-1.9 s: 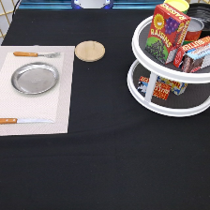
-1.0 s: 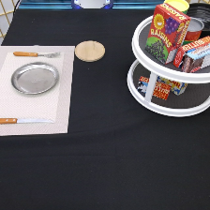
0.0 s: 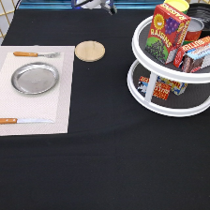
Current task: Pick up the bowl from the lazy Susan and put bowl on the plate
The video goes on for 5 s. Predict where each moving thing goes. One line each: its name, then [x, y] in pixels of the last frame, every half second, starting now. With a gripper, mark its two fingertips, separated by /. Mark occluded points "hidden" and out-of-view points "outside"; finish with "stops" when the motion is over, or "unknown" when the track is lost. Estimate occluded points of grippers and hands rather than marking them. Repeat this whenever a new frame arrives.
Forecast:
black bowl: [203, 19] [203, 19] [203, 19] [203, 19] [202, 19] [197, 18] [188, 16] [184, 16] stops
gripper: [116, 13]/outside [121, 21]/[145, 5] [125, 32]/[149, 17] [124, 42]/[146, 30] [123, 48]/[145, 36] [124, 53]/[146, 41] [125, 62]/[148, 50] [125, 63]/[149, 51] [121, 48]/[146, 34] [119, 36]/[141, 23] [126, 34]/[149, 24]

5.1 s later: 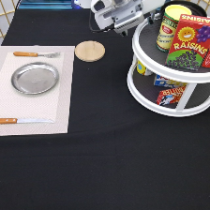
black bowl: [184, 16] [183, 16] [177, 17] [166, 21] [161, 23] [161, 23] [161, 23] [161, 23] [161, 23] [160, 23] [157, 21]
gripper: [127, 35]/[150, 25] [122, 40]/[145, 32] [122, 46]/[146, 38] [126, 55]/[150, 50] [130, 57]/[153, 53] [121, 45]/[145, 40] [117, 18]/[142, 9] [124, 12]/[150, 3] [126, 27]/[151, 21] [121, 30]/[145, 25] [126, 27]/[134, 25]

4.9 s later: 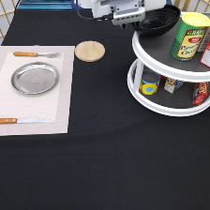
black bowl: [157, 21] [154, 22] [146, 9] [121, 15] [96, 21] [77, 32] [60, 44] [43, 58] [29, 63] [23, 65] [27, 67]
gripper: [124, 28]/[137, 26] [131, 17]/[132, 17] [122, 2]/[123, 2] [96, 7]/[98, 7] [74, 15]/[75, 15] [59, 20]/[60, 21] [47, 33]/[48, 33] [39, 45]/[39, 46] [32, 51]/[32, 51] [24, 49]/[24, 50] [30, 53]/[30, 54]

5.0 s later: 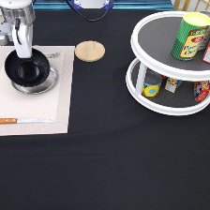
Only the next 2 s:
black bowl: [27, 67] [32, 70] [33, 71] stops
gripper: [30, 53]/[30, 54] [34, 56]/[34, 56] [35, 57]/[35, 58] [35, 54]/[35, 60] [29, 40]/[28, 53]

